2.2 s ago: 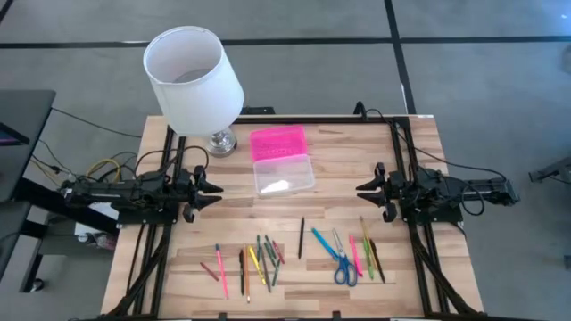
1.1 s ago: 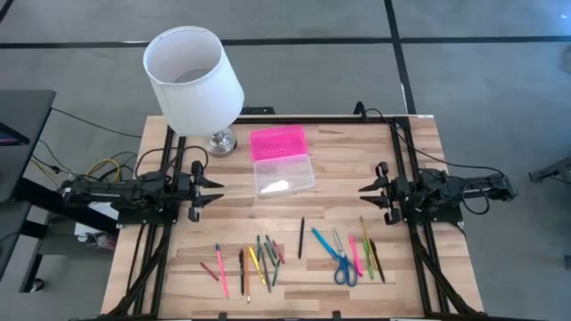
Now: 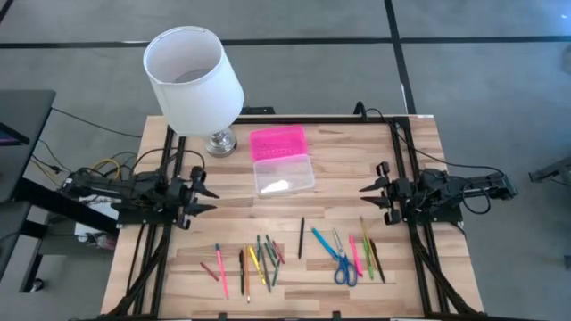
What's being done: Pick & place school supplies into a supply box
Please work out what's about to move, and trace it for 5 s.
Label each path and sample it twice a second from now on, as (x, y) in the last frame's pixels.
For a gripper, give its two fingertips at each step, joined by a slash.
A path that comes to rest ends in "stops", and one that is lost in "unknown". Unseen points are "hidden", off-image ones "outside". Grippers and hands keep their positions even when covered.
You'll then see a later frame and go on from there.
robot's left gripper: (218, 196)/(216, 205) (223, 190)/(221, 200) (249, 205)/(248, 214) (233, 236)/(232, 242) (225, 250)/(224, 256) (214, 267)/(214, 272) (213, 269)/(212, 275) (215, 269)/(213, 274) (214, 272)/(212, 278) (210, 271)/(209, 277) (211, 263)/(210, 269)
robot's right gripper: (361, 197)/(359, 191) (364, 185)/(363, 179) (356, 183)/(356, 176) (326, 195)/(326, 188) (325, 204)/(324, 198) (329, 216)/(328, 209) (330, 217)/(328, 210) stops

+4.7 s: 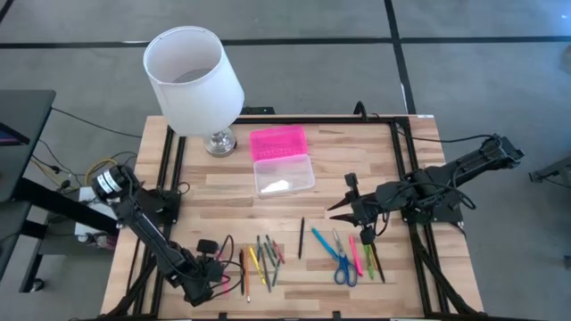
robot's left gripper: (211, 269)/(210, 274) (211, 261)/(211, 266) (211, 262)/(211, 262) (211, 262)/(211, 263) (207, 247)/(207, 247) (248, 192)/(248, 193) (273, 168)/(273, 169) (274, 165)/(275, 170) (274, 180)/(273, 187) (268, 207)/(268, 212) (260, 215)/(260, 220)
robot's right gripper: (330, 218)/(328, 211) (333, 226)/(331, 219) (335, 228)/(333, 222) (335, 228)/(332, 221) (335, 228)/(332, 221) (335, 228)/(332, 221) (335, 223)/(333, 217) (332, 213)/(330, 206) (341, 208)/(342, 202) (356, 222)/(358, 218) (364, 236)/(368, 232)

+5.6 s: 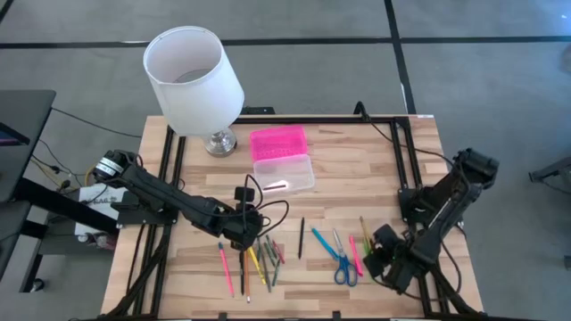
black pen: (377, 260) (377, 260) hidden hidden hidden hidden (365, 233) (320, 193) (296, 166) (290, 169) (289, 171)
robot's left gripper: (259, 213)/(258, 218) (259, 213)/(258, 218) (258, 213)/(258, 218) (258, 213)/(258, 218) (258, 213)/(258, 218) (258, 213)/(258, 218) (258, 213)/(258, 218) (249, 216)/(249, 221) (238, 231)/(239, 236) stops
robot's right gripper: (377, 253)/(382, 250) (376, 258)/(380, 255) (377, 260)/(381, 257) (379, 258)/(382, 256) (380, 257)/(381, 257) (381, 249)/(381, 249) (361, 226)/(361, 226) (313, 189)/(314, 189) (291, 164)/(291, 164) (287, 170)/(287, 169) (286, 172)/(287, 165)

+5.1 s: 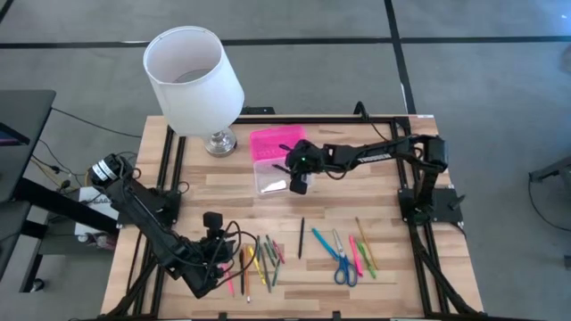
black pen: (242, 272) (242, 272) (242, 272) (242, 272) (242, 272) (242, 272) (245, 270) (248, 268) (249, 267) stops
orange pencil: (247, 274) (247, 274) (247, 274) (247, 274) (247, 274) (247, 274) (251, 272) (255, 271) (256, 270) (260, 267) (260, 267)
robot's left gripper: (235, 235)/(235, 240) (225, 255)/(224, 261) (228, 257)/(226, 262) (229, 259)/(226, 263) (229, 260)/(226, 264) (229, 261)/(226, 265) (229, 263)/(225, 267) (228, 261)/(224, 265) (230, 260)/(227, 264) (231, 259)/(230, 260) (231, 259)/(231, 259)
robot's right gripper: (286, 173)/(287, 166) (294, 197)/(293, 188) (307, 223)/(304, 215) (311, 235)/(308, 227) (311, 235)/(308, 227) (311, 235)/(307, 227) (311, 235)/(308, 227) (311, 235)/(308, 227) (312, 236)/(309, 228) (316, 240)/(312, 232) (316, 223)/(315, 215)

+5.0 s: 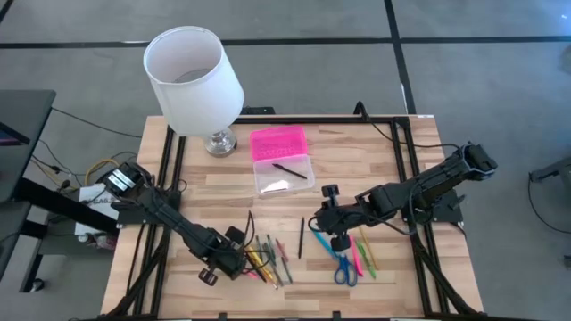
pink mechanical pencil: (235, 264) (247, 250) (259, 235) (274, 184) (279, 169) (284, 176) stops
robot's left gripper: (231, 259)/(231, 259) (236, 255)/(235, 255) (253, 228)/(253, 228) (275, 185)/(275, 186) (278, 169)/(278, 169) (276, 167)/(277, 172) (276, 183)/(276, 186) (265, 213)/(264, 216) (262, 224)/(263, 228) (256, 236)/(256, 239) (256, 237)/(256, 240)
robot's right gripper: (316, 223)/(315, 215) (320, 214)/(320, 206) (328, 199)/(330, 191) (332, 198)/(335, 191) (333, 205)/(336, 197) (338, 202)/(341, 195) (347, 218)/(350, 211) (361, 231)/(366, 225) stops

